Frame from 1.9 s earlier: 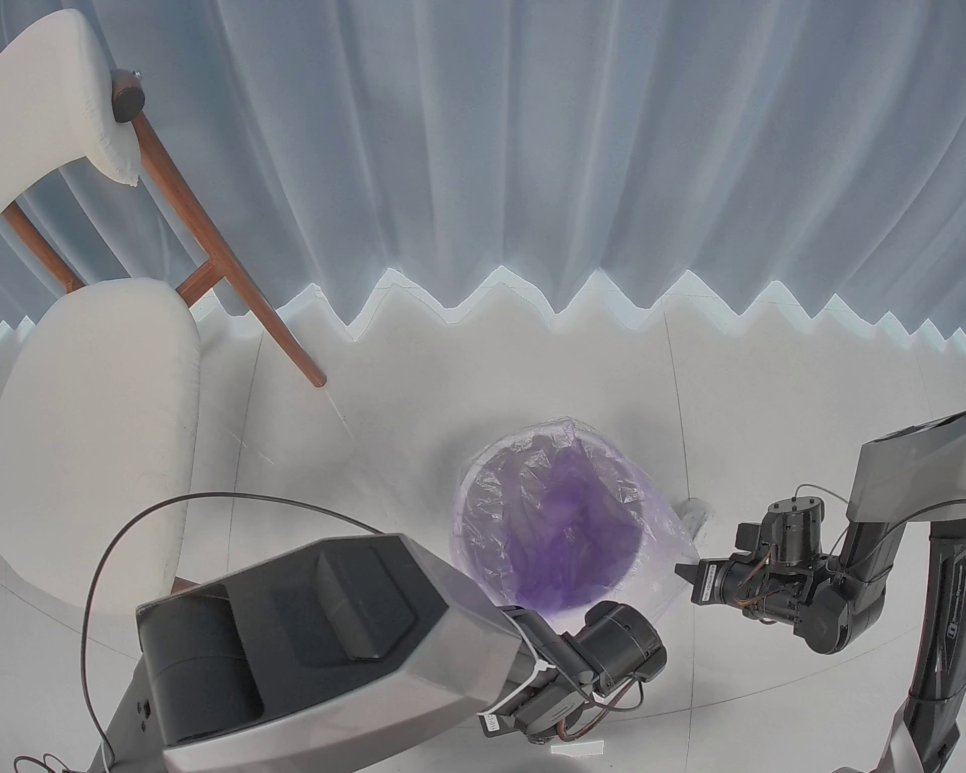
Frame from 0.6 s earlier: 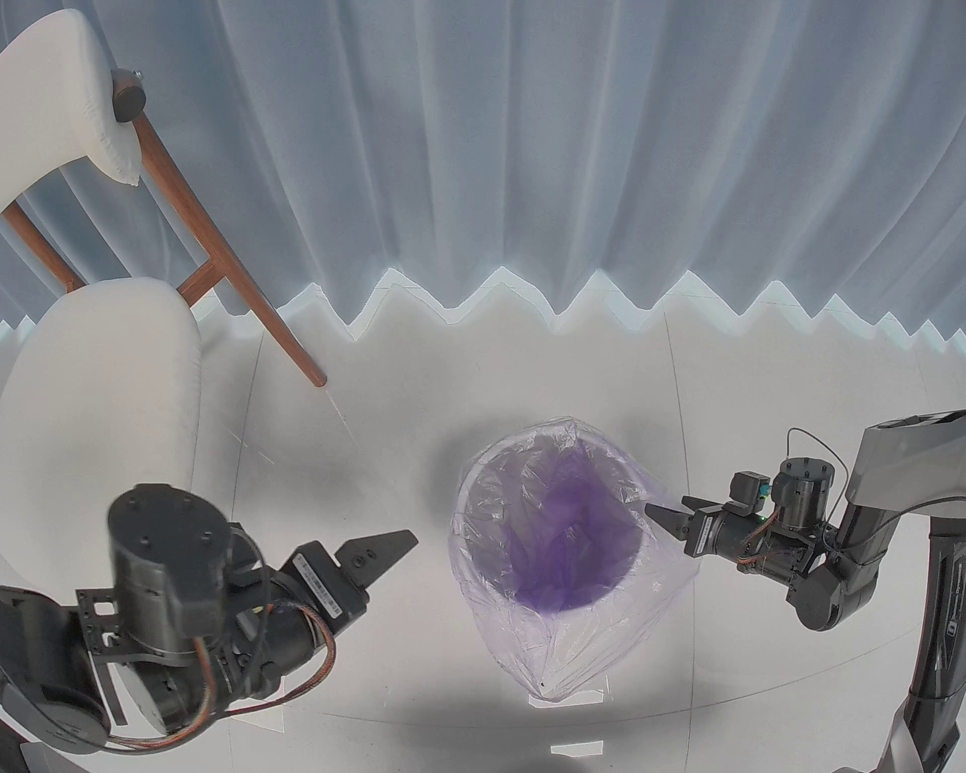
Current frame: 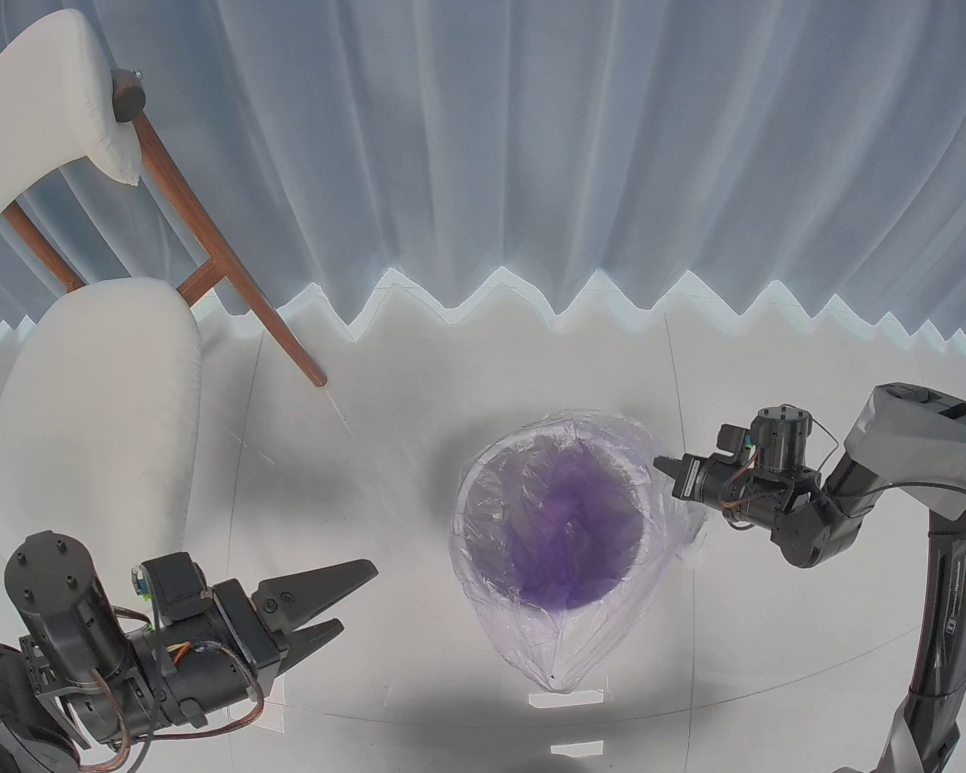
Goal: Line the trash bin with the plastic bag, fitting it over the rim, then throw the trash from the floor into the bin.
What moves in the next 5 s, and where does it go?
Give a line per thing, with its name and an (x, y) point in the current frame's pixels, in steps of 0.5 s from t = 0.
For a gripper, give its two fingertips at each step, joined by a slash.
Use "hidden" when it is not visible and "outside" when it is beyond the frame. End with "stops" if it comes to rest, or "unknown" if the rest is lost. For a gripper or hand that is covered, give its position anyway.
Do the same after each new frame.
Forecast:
translucent purple plastic bag: (565, 537) (562, 537) (560, 537) (560, 537) (560, 537) (560, 537) (556, 539) (550, 541) (545, 543) (537, 542) (536, 540)
robot's left gripper: (339, 623)/(370, 571) (313, 643)/(337, 605) (301, 655)/(323, 620) (319, 651)/(349, 615) (321, 620)/(356, 576) (367, 607)/(416, 560) (426, 598)/(487, 569) (465, 575)/(479, 568) (435, 599)/(438, 598) (398, 603)/(400, 602) (371, 620)/(417, 598)
robot's right gripper: (658, 465)/(660, 465) (659, 461)/(662, 462) (648, 459)/(670, 481) (714, 385)/(734, 440) (834, 407)/(864, 440) (918, 496)/(954, 495) (943, 509)/outside (945, 514)/outside (937, 525)/outside (934, 530)/outside (934, 532)/outside

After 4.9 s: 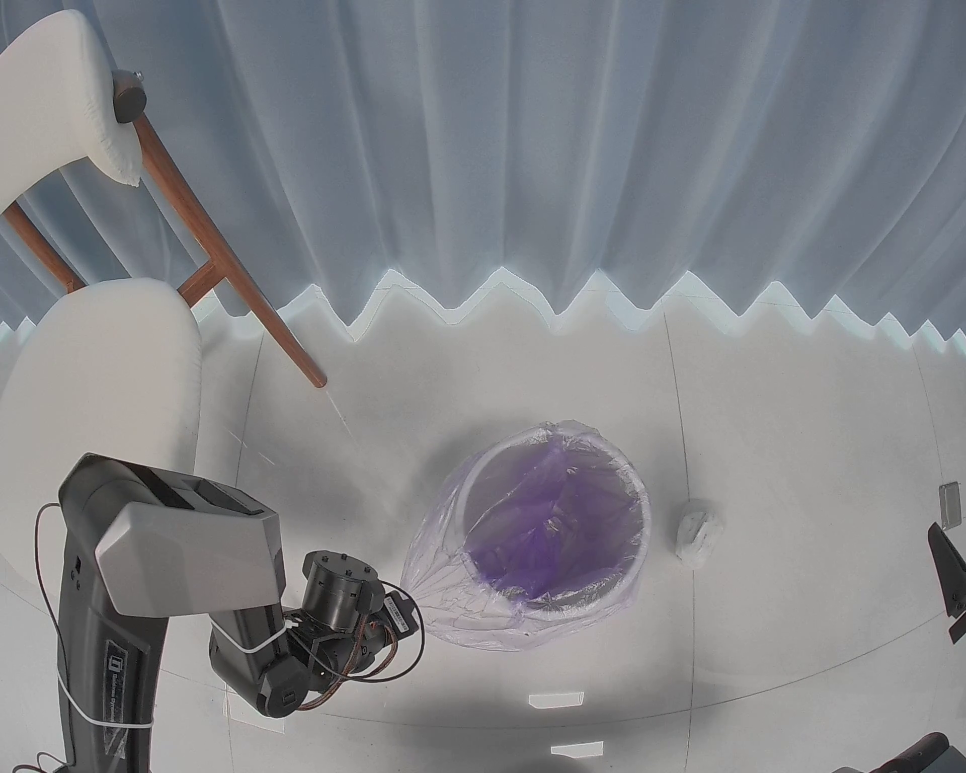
robot's left gripper: (386, 614)/(408, 604) (339, 599)/(399, 566) (300, 572)/(350, 533) (348, 535)/(394, 486) (403, 506)/(439, 464) (437, 492)/(438, 490) (443, 503)/(445, 501) (458, 482)/(459, 479) (456, 477)/(458, 475) (435, 484)/(436, 482) (411, 576)/(413, 574)
robot's right gripper: (935, 531)/outside (928, 543)/outside (889, 528)/(923, 518) (831, 463)/(870, 464) (824, 469)/(862, 469) (829, 471)/(867, 471) (830, 469)/(868, 469) (836, 464)/(874, 465) (842, 465)/(881, 467) (845, 469)/(884, 469) (846, 474)/(886, 473)

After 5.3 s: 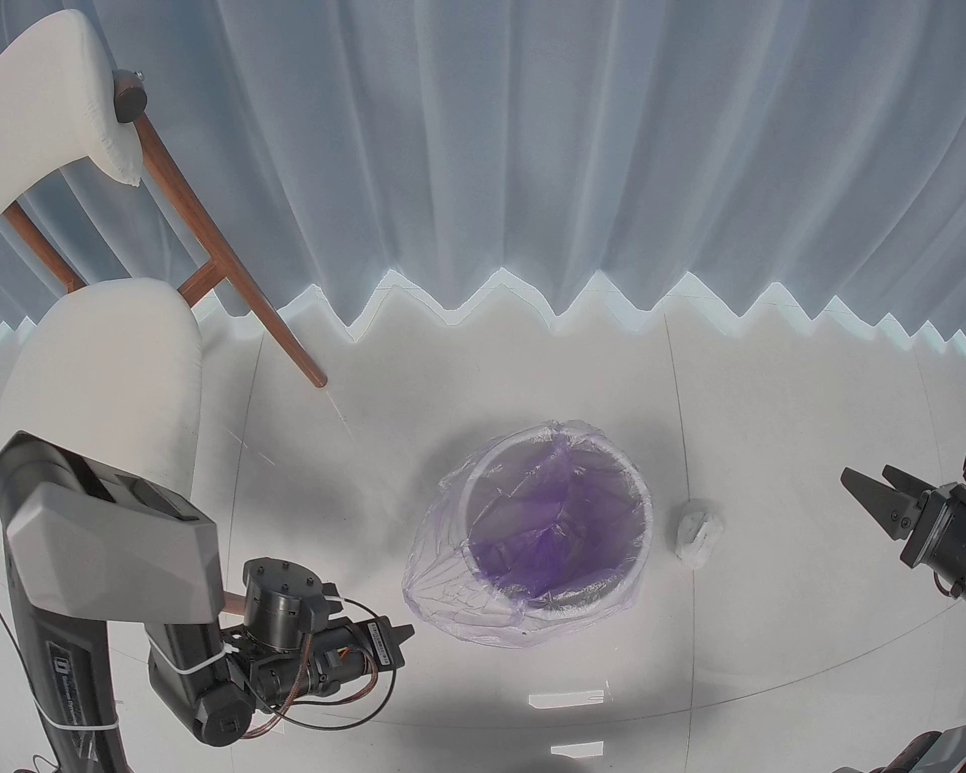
white round trash bin: (557, 524) (557, 524) (568, 518) (580, 510) stops
translucent purple plastic bag: (536, 537) (537, 536) (551, 527) (564, 523) stops
robot's left gripper: (407, 629)/(410, 628) (448, 607)/(451, 607) (483, 555)/(486, 554) (495, 564)/(498, 564) (444, 538)/(448, 537) (209, 415)/(211, 413) (86, 437)/(88, 436) (57, 496)/(59, 496) (26, 474)/(28, 474) (28, 478)/(31, 478) (32, 483)/(34, 483)
robot's right gripper: (848, 478)/(887, 476) (852, 478)/(890, 476) (854, 477)/(892, 475) (858, 485)/(895, 482) (853, 511)/(892, 505) (826, 579)/(870, 563) (746, 636)/(800, 612) (685, 624)/(742, 602) (659, 597)/(663, 596) (642, 574)/(645, 574) (628, 513)/(631, 513)

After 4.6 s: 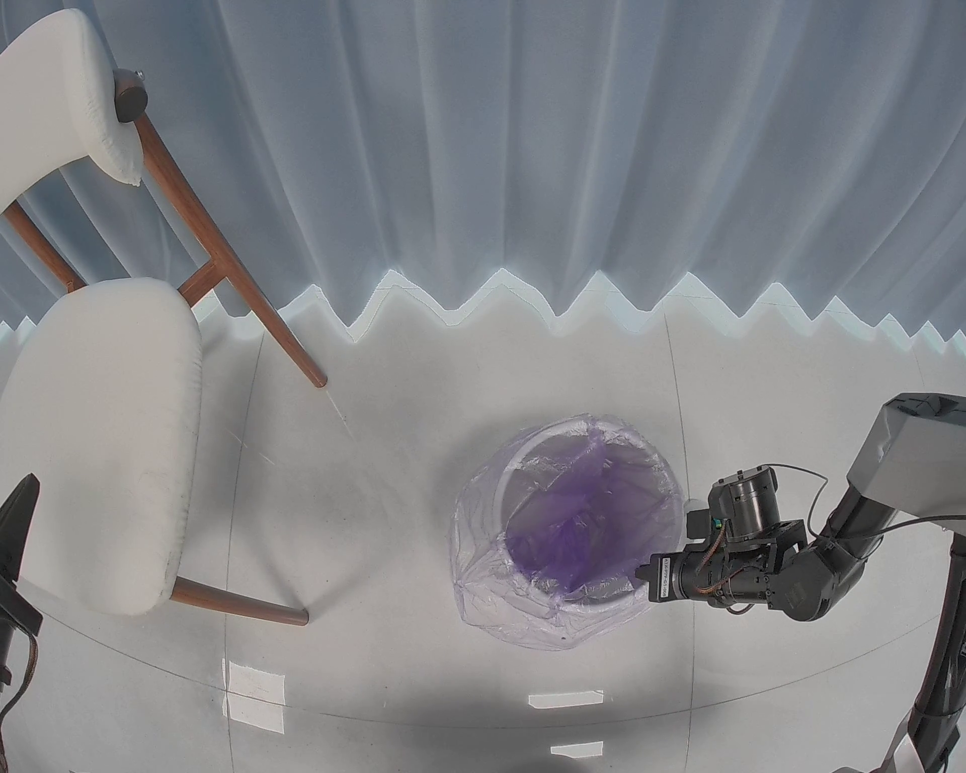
white round trash bin: (587, 518) (583, 515) (578, 513) (577, 512) (574, 511) (566, 509) stops
translucent purple plastic bag: (569, 531) (565, 529) (560, 526) (558, 525) (556, 525) (548, 522) stops
robot's left gripper: (30, 481)/(33, 481) (32, 484)/(35, 484) (34, 485)/(36, 485) (31, 483)/(34, 483) (32, 484)/(34, 485) (30, 478)/(33, 478) (30, 477)/(32, 477) (30, 477)/(32, 477) (25, 476)/(27, 477) (17, 492)/(19, 492) (20, 520)/(22, 521)
robot's right gripper: (640, 573)/(643, 573) (639, 515)/(643, 515) (692, 525)/(695, 525) (670, 562)/(673, 562) (661, 562)/(664, 562) (640, 563)/(642, 562) (630, 574)/(633, 574) (637, 568)/(640, 567) (667, 570)/(670, 569) (795, 550)/(798, 549) (776, 503)/(816, 494)

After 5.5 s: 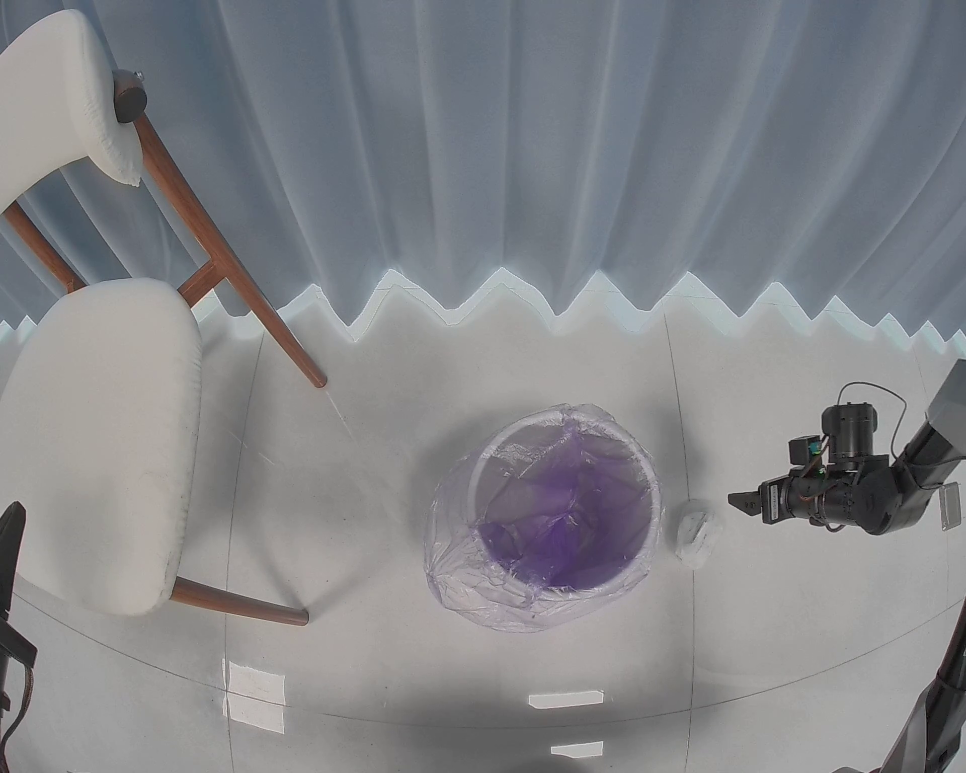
crumpled white paper: (696, 533) (696, 533) (696, 533) (696, 532) (703, 516) (742, 469) (707, 460) (642, 483) (596, 511) (550, 539) (540, 545)
robot's left gripper: (16, 508)/(19, 509) (45, 547)/(48, 548) (63, 649)/(66, 650) (52, 651)/(55, 653) (43, 648)/(46, 649) (77, 665)/(80, 667) stops
robot's right gripper: (732, 500)/(782, 485) (686, 529)/(735, 509) (678, 534)/(727, 514) (695, 531)/(706, 526) (703, 522)/(707, 521) (755, 458)/(759, 457) (745, 472)/(748, 469) (641, 506)/(646, 502) (594, 515)/(598, 512) (564, 528)/(622, 496) (696, 457)/(757, 431)

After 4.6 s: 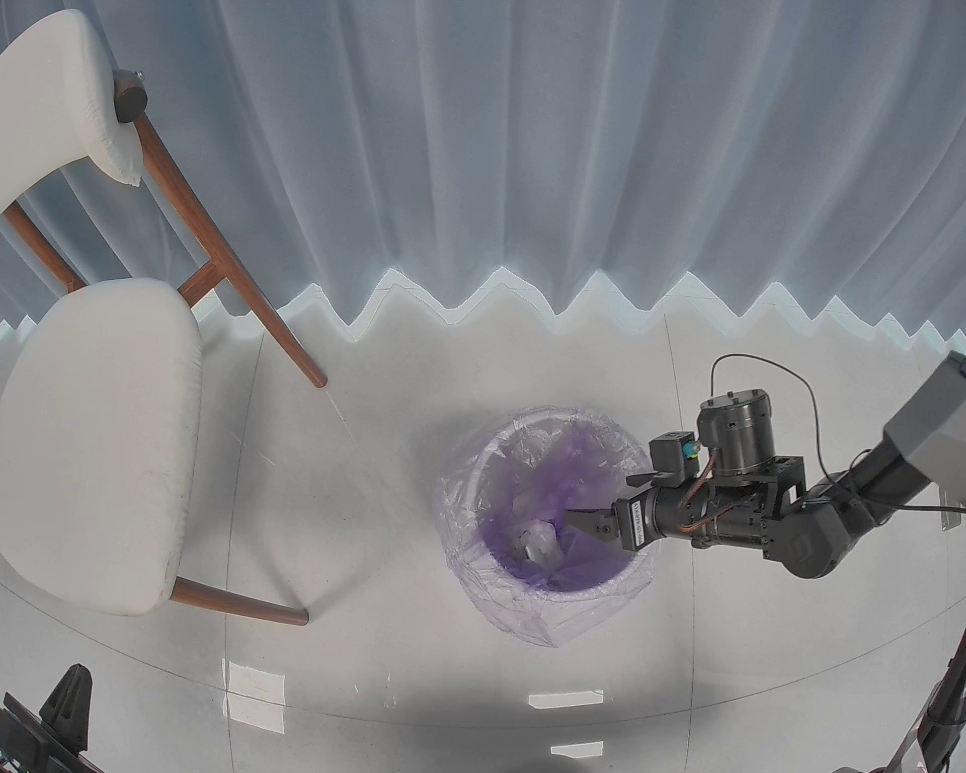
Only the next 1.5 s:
robot's right gripper: (570, 517)/(631, 486) (742, 454)/(800, 430) (897, 550)/(945, 520) (902, 649)/(954, 614)

